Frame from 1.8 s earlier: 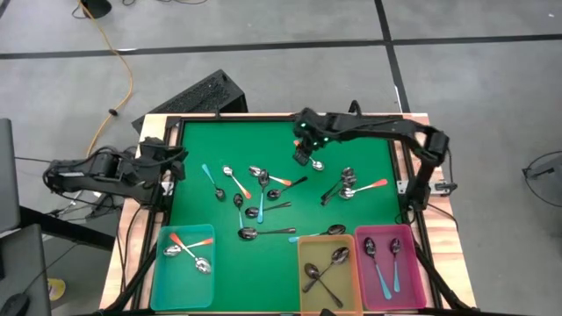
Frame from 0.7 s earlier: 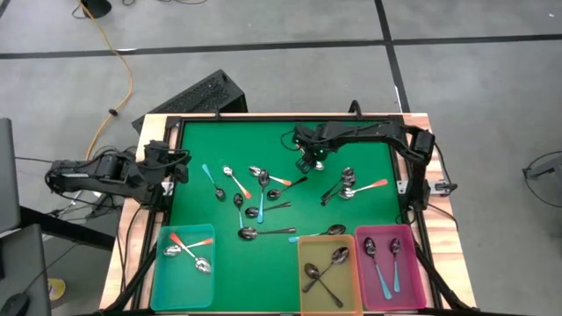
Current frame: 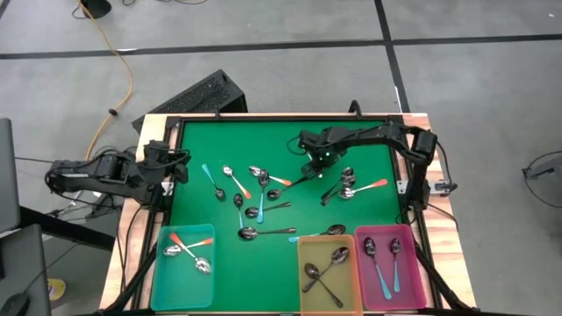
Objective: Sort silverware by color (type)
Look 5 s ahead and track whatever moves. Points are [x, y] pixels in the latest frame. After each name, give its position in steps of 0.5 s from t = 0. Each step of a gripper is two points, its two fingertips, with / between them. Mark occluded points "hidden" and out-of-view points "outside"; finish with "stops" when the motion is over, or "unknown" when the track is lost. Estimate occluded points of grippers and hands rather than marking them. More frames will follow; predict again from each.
silver spoon with orange handle: [309, 156] [306, 160] [295, 166] [272, 168] [257, 174] [225, 197] [197, 222] [192, 233] stops
robot's right gripper: [315, 175]/[324, 169] [318, 176]/[320, 174] [310, 177]/[310, 177] [291, 175]/[291, 175] [252, 176]/[252, 176] [227, 192]/[227, 192] [197, 218]/[197, 218] [196, 231]/[196, 231] [196, 226]/[196, 226] [197, 227]/[197, 227] [200, 228]/[200, 228]

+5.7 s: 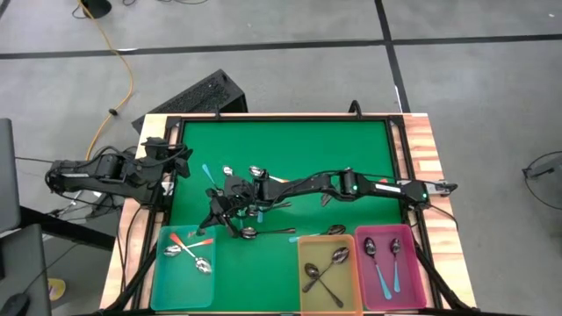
silver spoon with orange handle: [198, 232] [194, 241] [191, 251] [189, 256] [188, 261] stops
robot's right gripper: [201, 228]/[201, 228] [201, 226]/[201, 226] [202, 227]/[201, 225] [201, 222]/[200, 219] [213, 169]/[214, 166] [229, 171]/[230, 168] [235, 175]/[237, 164] [231, 180]/[234, 167] [222, 201]/[219, 188] [222, 205]/[219, 192] [224, 196]/[223, 190]

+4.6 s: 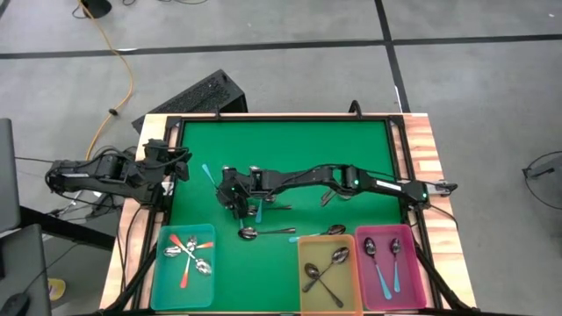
robot's right gripper: [223, 203]/[220, 191] [224, 197]/[223, 191] [225, 196]/[224, 195] [230, 196]/[230, 196] [235, 189]/[235, 189] [225, 204]/[224, 196] [223, 205]/[220, 194] [228, 204]/[225, 194] [226, 206]/[224, 196] [228, 201]/[227, 195] [227, 195]/[227, 195]

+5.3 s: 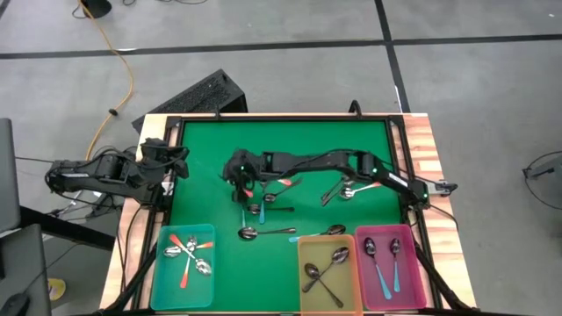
dark spoon with blue handle: [216, 175] [257, 181] [298, 188] [338, 202] [379, 249] [393, 245] [385, 257] [382, 263] stops
robot's right gripper: [224, 181]/[225, 181] [255, 158]/[256, 157] [312, 168]/[312, 168] [345, 222]/[346, 222] [384, 246]/[385, 245] [403, 265]/[403, 265] [393, 276]/[394, 276] [389, 285]/[390, 284] [390, 287]/[392, 283] [384, 277]/[386, 273] [372, 239]/[375, 235]

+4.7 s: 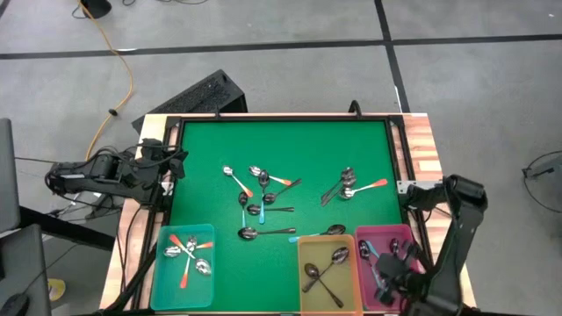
black spoon: [340, 189] [340, 189] [340, 189] [340, 189] [340, 189] [342, 187] [347, 184] [349, 187] [351, 191] [353, 196] [354, 196]
robot's right gripper: [379, 264]/[382, 260] [368, 217]/[370, 213] [366, 180]/[375, 173] [355, 180]/[367, 171] [351, 180]/[362, 172] [348, 184]/[357, 177] [352, 181]/[354, 179] [347, 176]/[347, 176] [337, 171]/[337, 171] [350, 192]/[358, 184] [351, 207]/[361, 200]

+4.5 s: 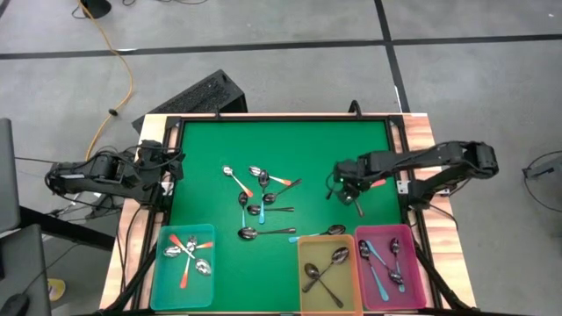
black spoon: [353, 196] [354, 196] [354, 196] [355, 195] [357, 194] [340, 177] [320, 163] [299, 157] [299, 172] [296, 183] [291, 190]
robot's left gripper: [181, 153]/[185, 155] [180, 152]/[184, 154] [183, 151]/[188, 152] [183, 149]/[187, 151] [183, 148]/[187, 150] [182, 146]/[187, 147] [184, 144]/[188, 145] [185, 138]/[189, 139] [189, 139]/[193, 140] stops
robot's right gripper: [350, 192]/[358, 184] [351, 207]/[361, 200] [351, 202]/[361, 196] [355, 201]/[360, 198] [357, 199]/[357, 199] [348, 188]/[349, 187] [317, 169]/[318, 169] [296, 164]/[297, 163] [298, 191]/[298, 191] [297, 172]/[297, 172] [292, 197]/[292, 196]

